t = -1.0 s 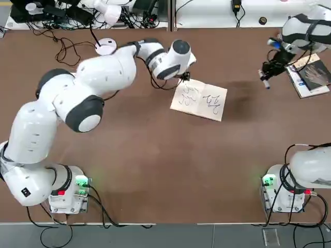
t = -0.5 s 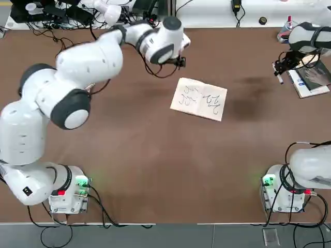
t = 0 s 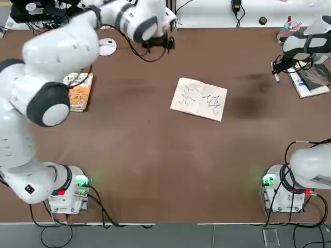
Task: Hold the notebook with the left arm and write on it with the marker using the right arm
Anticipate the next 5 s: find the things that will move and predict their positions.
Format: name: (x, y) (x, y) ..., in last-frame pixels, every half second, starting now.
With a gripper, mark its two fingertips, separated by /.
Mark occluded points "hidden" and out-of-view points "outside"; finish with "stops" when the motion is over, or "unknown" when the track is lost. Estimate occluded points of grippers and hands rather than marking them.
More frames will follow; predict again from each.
white marker with blue cap: (275, 72) (274, 76) (274, 80) (271, 81) stops
left gripper: (149, 53)/(169, 53) (126, 46)/(146, 45) (102, 39)/(123, 38) (78, 35)/(99, 34) (62, 33)/(84, 33) (52, 34)/(74, 34) (43, 36)/(66, 37) (41, 37)/(65, 37) stops
right gripper: (273, 74)/(278, 72) (272, 78)/(277, 76) (272, 81)/(276, 80) (269, 80)/(279, 81) (266, 76)/(280, 77) (260, 65)/(277, 65) (253, 49)/(273, 49) (267, 33)/(290, 32) (287, 19)/(313, 18) (297, 10)/(324, 10) (293, 12)/(320, 11)

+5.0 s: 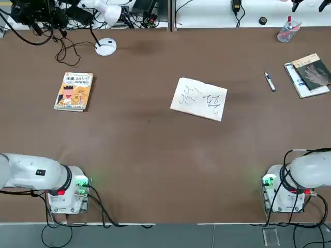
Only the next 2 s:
left gripper: (40, 35)/(65, 37) (31, 35)/(55, 36) (27, 35)/(53, 35) stops

